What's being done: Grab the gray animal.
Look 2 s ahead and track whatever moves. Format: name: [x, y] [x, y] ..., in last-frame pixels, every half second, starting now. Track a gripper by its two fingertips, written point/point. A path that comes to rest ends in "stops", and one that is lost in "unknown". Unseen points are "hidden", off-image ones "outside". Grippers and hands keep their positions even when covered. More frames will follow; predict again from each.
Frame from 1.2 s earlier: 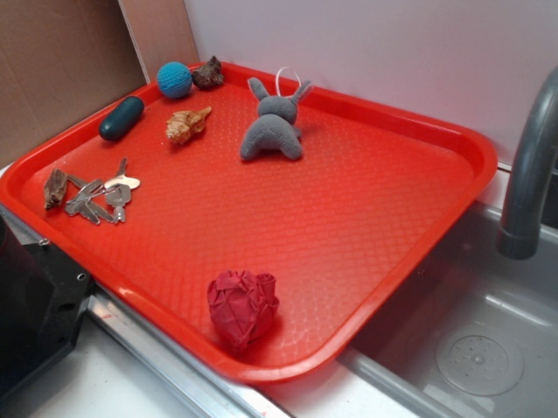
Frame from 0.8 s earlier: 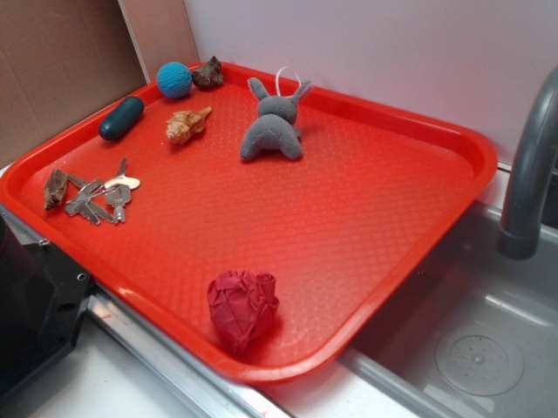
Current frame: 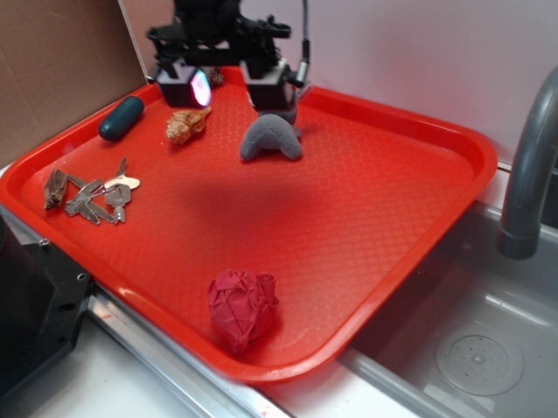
gray plush bunny: [274, 125] [274, 123] [285, 115] [293, 112] [237, 47]
robot's right gripper: [197, 99]/[264, 97] [217, 110]/[282, 107] [253, 131]/[312, 123] [277, 137]/[322, 132] [241, 82]/[280, 81]

